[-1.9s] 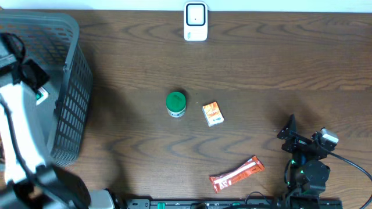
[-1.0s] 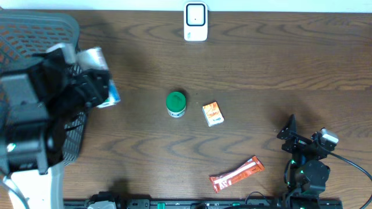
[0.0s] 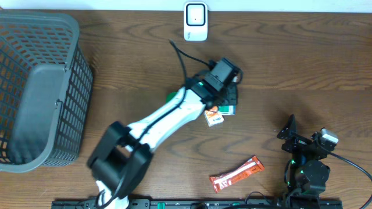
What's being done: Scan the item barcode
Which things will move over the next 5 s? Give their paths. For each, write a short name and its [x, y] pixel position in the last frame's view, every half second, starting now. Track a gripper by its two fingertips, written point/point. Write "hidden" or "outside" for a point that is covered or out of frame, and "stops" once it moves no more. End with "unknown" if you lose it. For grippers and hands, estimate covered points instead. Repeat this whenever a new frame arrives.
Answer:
white and green box: [227, 96] [224, 101] [220, 106] [219, 109] stops
small orange box: [213, 114] [206, 117] [198, 120] [194, 122] stops
robot's left gripper: [225, 95]/[236, 94] [223, 109]/[234, 105] [208, 112]/[226, 102] [207, 94]/[236, 94] [74, 36]/[119, 26] outside/[42, 23] outside/[24, 65] outside/[22, 75] outside/[22, 76] outside outside
robot's right gripper: [293, 115]/[322, 127] [293, 115]/[322, 127] [293, 115]/[322, 127] [293, 115]/[322, 127] [290, 115]/[318, 126] [274, 111]/[304, 114] [210, 110]/[237, 99] [204, 116]/[229, 110] [209, 115]/[230, 111] [215, 117]/[225, 114] [217, 122]/[236, 110]

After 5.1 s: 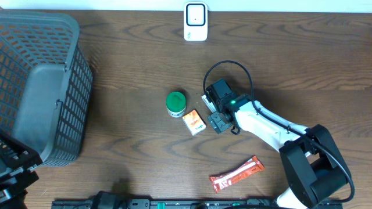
white and green box: [216, 108] [218, 105] [219, 105] [219, 105] [219, 105] [219, 105] [216, 103] [220, 102] [227, 103] [234, 108] [233, 121]
robot's left gripper: outside outside outside outside outside outside outside outside outside/[4, 107] stops
robot's right gripper: [218, 122]/[236, 110] [238, 111]/[263, 102] [220, 108]/[247, 111] [225, 105]/[243, 128] [228, 99]/[240, 123] [223, 91]/[234, 113] [222, 93]/[229, 108] [218, 92]/[221, 98] [217, 90]/[221, 96] [245, 102]/[248, 110] [241, 121]/[245, 130]

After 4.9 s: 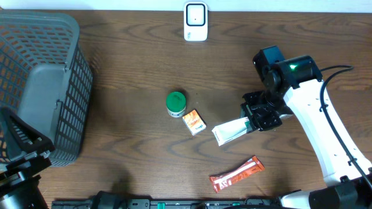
white and green box: [235, 129] [226, 88] [205, 31] [204, 14] [207, 6] [229, 29] [267, 61] [336, 115] [353, 129] [353, 126] [353, 126]
robot's left gripper: outside/[3, 107] outside/[3, 107] outside/[4, 107] outside/[7, 106] outside/[12, 106] outside/[13, 106] outside/[13, 106] outside/[13, 106] outside/[14, 106] stops
robot's right gripper: [243, 121]/[246, 129] [231, 69]/[235, 77] [210, 18]/[214, 24] [213, 7]/[214, 12] outside [207, 8]/[209, 14] [283, 55]/[288, 63] [371, 111]/outside outside [364, 83]/outside [272, 116]/[292, 136]

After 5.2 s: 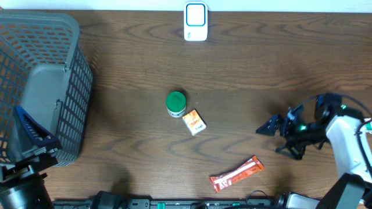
red wrapped snack bar: [237, 174] [237, 174] [234, 175] [238, 147] [236, 133] [232, 137] [231, 139] [232, 140] [236, 135] [237, 126] [235, 112]
robot's left gripper: outside/[17, 106] outside/[16, 107] outside/[15, 107] outside/[15, 107] outside/[16, 108] outside/[16, 108] outside/[16, 108] outside/[17, 108] outside/[20, 108] [25, 106]/[70, 94] [40, 104]/[82, 94]
robot's right gripper: [257, 132]/[275, 149] [247, 153]/[263, 173] [247, 166]/[249, 170] [247, 145]/[247, 145] [250, 127]/[250, 127] [239, 125]/[253, 139] [232, 119]/[246, 134] [235, 133]/[235, 133] [240, 127]/[240, 127] [243, 124]/[243, 124] [250, 112]/[250, 112]

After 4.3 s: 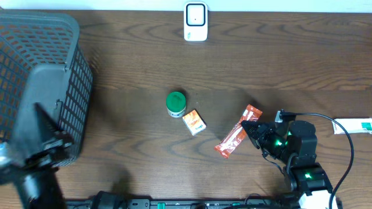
red wrapped snack bar: [238, 131] [236, 117] [233, 103] [226, 67] [218, 25] hidden [193, 9] [198, 12] hidden hidden [367, 149]
robot's left gripper: outside/[39, 102] [39, 104]/[82, 94] [45, 103]/[87, 95] [47, 103]/[89, 95] [49, 105]/[90, 97] [49, 105]/[90, 97] [51, 105]/[92, 97] [51, 106]/[92, 99] [39, 117]/[82, 109] stops
robot's right gripper: [243, 123]/[243, 123] [251, 115]/[251, 115] [245, 103]/[245, 103] [224, 51]/[224, 51] outside outside [184, 6]/[184, 6] outside [332, 55]/[332, 55] [366, 115]/outside [314, 76]/[342, 91]

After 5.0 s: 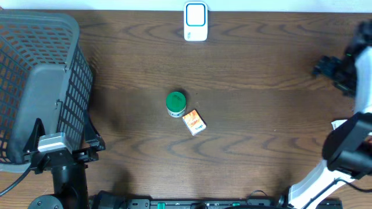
green-lidded jar: [176, 104] [176, 104] [176, 104] [176, 104] [176, 104] [176, 104] [177, 104] [179, 104] [182, 104] [186, 103] [187, 103]
robot's left gripper: [42, 118]/[84, 110] [42, 122]/[85, 114] [41, 124]/[84, 115] [45, 131]/[86, 123] [44, 131]/[85, 123] [42, 133]/[84, 125] [42, 134]/[83, 125] [41, 135]/[82, 127] [44, 134]/[85, 126] stops
robot's right gripper: [314, 76]/[342, 91] [184, 75]/[211, 84] [170, 85]/[197, 95] [160, 92]/[187, 99] [163, 100]/[189, 106] [163, 107]/[187, 112] [169, 111]/[185, 113] [171, 116]/[195, 106] [174, 111]/[197, 110] [179, 109]/[195, 110] [178, 113]/[202, 107]

